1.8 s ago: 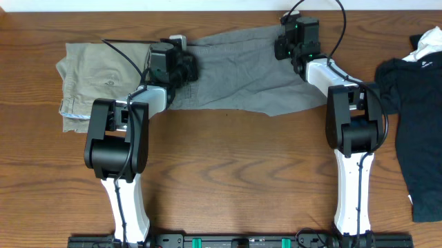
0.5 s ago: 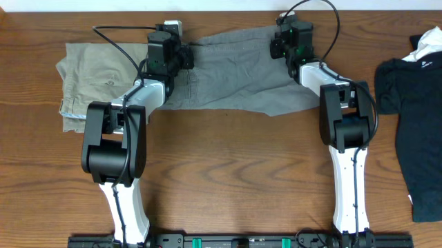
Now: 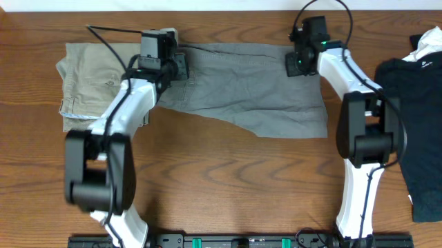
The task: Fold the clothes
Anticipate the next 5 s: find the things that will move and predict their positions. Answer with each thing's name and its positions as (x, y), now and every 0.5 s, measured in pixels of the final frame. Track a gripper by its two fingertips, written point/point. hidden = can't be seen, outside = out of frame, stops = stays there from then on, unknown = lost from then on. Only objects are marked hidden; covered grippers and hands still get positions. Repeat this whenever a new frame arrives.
grey shorts: (247, 87) (247, 87) (250, 90) (260, 93) (260, 98) (259, 103) (258, 107) stops
robot's left gripper: (180, 62)/(181, 62) (176, 77)/(177, 77) (185, 102)/(185, 102) (197, 109)/(198, 109) (194, 122)/(195, 122) (187, 115)/(187, 115) (187, 85)/(190, 85) (199, 84)/(201, 84) (176, 81)/(180, 80) (130, 75)/(153, 63) (127, 82)/(156, 67)
robot's right gripper: (294, 67)/(294, 67) (294, 60)/(305, 59) (293, 66)/(304, 65) (298, 87)/(300, 87) (316, 114)/(316, 114) (323, 125)/(323, 125) (324, 87)/(324, 87) (300, 77)/(307, 76) (286, 75)/(305, 65) (257, 80)/(266, 62) (259, 86)/(262, 80)

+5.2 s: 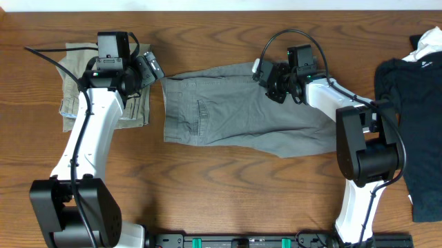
robot's right gripper: (260, 83)/(260, 83) (259, 65)/(259, 65) (258, 64)/(258, 64) (254, 66)/(264, 52) (283, 68)/(286, 65) (284, 73)/(294, 62) (285, 70)/(291, 63) (291, 59)/(291, 59) (292, 70)/(302, 62) (312, 67)/(323, 60) (308, 64)/(324, 55)

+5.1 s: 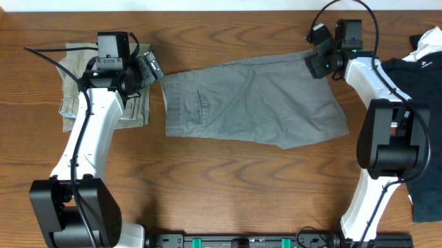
robot's left gripper: (127, 83)/(156, 67) (127, 83)/(156, 67) (127, 83)/(156, 67) (127, 83)/(156, 67) (127, 82)/(156, 67) (126, 68)/(155, 53) (145, 72)/(174, 61) (155, 82)/(174, 78) (160, 80)/(172, 78) (167, 84)/(171, 83) (168, 80)/(168, 79)
robot's right gripper: (308, 64)/(324, 55) (314, 63)/(320, 60) (318, 58)/(318, 58) (318, 49)/(318, 49) (311, 50)/(320, 45) (305, 47)/(322, 42) (284, 66)/(298, 62) (283, 70)/(298, 66) (285, 72)/(300, 68) stops

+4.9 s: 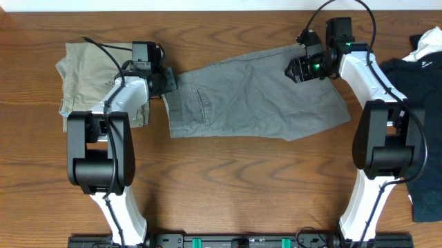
robot's left gripper: (169, 82)/(169, 81) (160, 75)/(161, 75) (154, 66)/(156, 65) (191, 85)/(192, 85) (186, 94)/(187, 94) (180, 92)/(181, 92) (164, 102)/(179, 99) (167, 124)/(183, 121) (173, 127)/(184, 125) (177, 126)/(183, 124) (180, 125)/(180, 124)
robot's right gripper: (286, 72)/(301, 68) (288, 73)/(303, 69) (282, 87)/(293, 87) (273, 116)/(274, 116) (289, 126)/(289, 126) (294, 123)/(294, 123) (294, 122)/(294, 122) stops

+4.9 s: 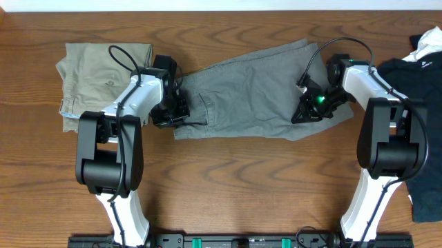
grey shorts: (262, 94) (261, 92) (253, 91) (249, 91) (247, 92) (247, 92) (247, 92) (247, 92) (246, 91) (245, 90) (249, 90)
robot's left gripper: (180, 125)/(181, 125) (178, 114)/(179, 114) (173, 86)/(173, 85) (172, 82)/(173, 82) (172, 82)/(173, 82) (172, 82)/(173, 82) (172, 82)/(173, 82) (172, 82)/(173, 82) (172, 82)/(173, 82) (172, 81)/(172, 81) (181, 79)/(182, 80)
robot's right gripper: (293, 121)/(293, 121) (280, 99)/(281, 99) (249, 102)/(249, 102) (230, 120)/(230, 120) (227, 112)/(227, 112) (227, 89)/(227, 89) (221, 96)/(221, 96) (229, 66)/(229, 66) (223, 70)/(223, 70) (222, 72)/(222, 72) (282, 81)/(282, 81)

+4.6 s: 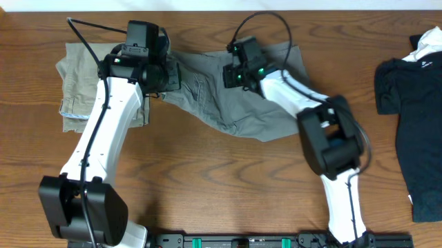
grey shorts: (244, 90) (250, 91) (256, 92) (261, 93) stops
robot's left gripper: (171, 79)/(172, 79) (186, 79)/(187, 80) (205, 81)/(205, 82) (216, 75)/(216, 75) (237, 78)/(238, 79) (250, 81)/(250, 81) (257, 81)/(257, 82) (257, 81)/(258, 81) (258, 82)/(259, 83) (269, 93)/(270, 94) (277, 90)/(277, 90)
robot's right gripper: (228, 74)/(228, 74) (290, 86)/(290, 86) (302, 115)/(302, 115) (298, 117)/(298, 117) (292, 119)/(292, 119) (291, 119)/(291, 119) (292, 122)/(292, 122) (312, 118)/(312, 118) (311, 134)/(311, 134) stops

